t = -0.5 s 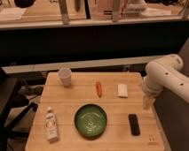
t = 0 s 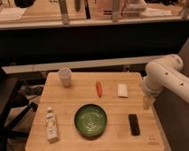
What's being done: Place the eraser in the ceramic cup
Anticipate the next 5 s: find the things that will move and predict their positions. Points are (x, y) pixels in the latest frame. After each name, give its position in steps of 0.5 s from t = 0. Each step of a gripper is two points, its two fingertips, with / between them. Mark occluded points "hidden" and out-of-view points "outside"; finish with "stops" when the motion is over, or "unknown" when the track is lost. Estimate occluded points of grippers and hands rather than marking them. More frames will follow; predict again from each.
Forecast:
robot's right gripper: (146, 109)/(141, 88) (146, 109)/(141, 88) (146, 109)/(141, 88) (146, 110)/(141, 88) (143, 119)/(137, 97) (142, 124)/(134, 103) (142, 128)/(133, 107) (143, 131)/(132, 110) (143, 133)/(131, 113) (143, 134)/(131, 114) (143, 134)/(130, 115)

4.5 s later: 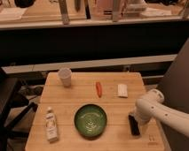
black eraser: (134, 125) (132, 123) (130, 121) (128, 119) (126, 117) (123, 114) (121, 112) (119, 110) (117, 108) (114, 106) (112, 104)
robot's right gripper: (143, 134)/(131, 114) (143, 134)/(130, 115) (141, 132)/(130, 117) (140, 131)/(130, 118) (140, 131)/(130, 118) (136, 126)/(132, 121) (132, 120)/(131, 119) (128, 116)/(127, 114) (126, 112)/(125, 111) (123, 107)/(122, 106) (116, 99)/(114, 98)

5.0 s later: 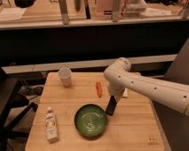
black eraser: (112, 104) (108, 101) (104, 99) (100, 96) (96, 94) (92, 91) (88, 89) (84, 86) (80, 84) (76, 81) (72, 79)
robot's right gripper: (116, 99)/(114, 98) (106, 94)/(105, 93) (99, 89)/(98, 88) (92, 84)/(91, 83) (89, 82)/(88, 81) (86, 80)/(85, 79) (83, 78)/(82, 78) (82, 77)/(81, 76) (80, 75)/(79, 74) (77, 74)/(76, 73) (75, 73)/(74, 72)

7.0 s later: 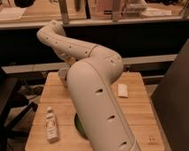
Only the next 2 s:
black eraser: hidden (72, 71) (71, 68) (69, 64) (64, 62)
robot's right gripper: (75, 67)/(74, 66) (74, 65)/(73, 65) (72, 63)/(71, 62) (70, 59)/(69, 59) (66, 57)/(65, 57)

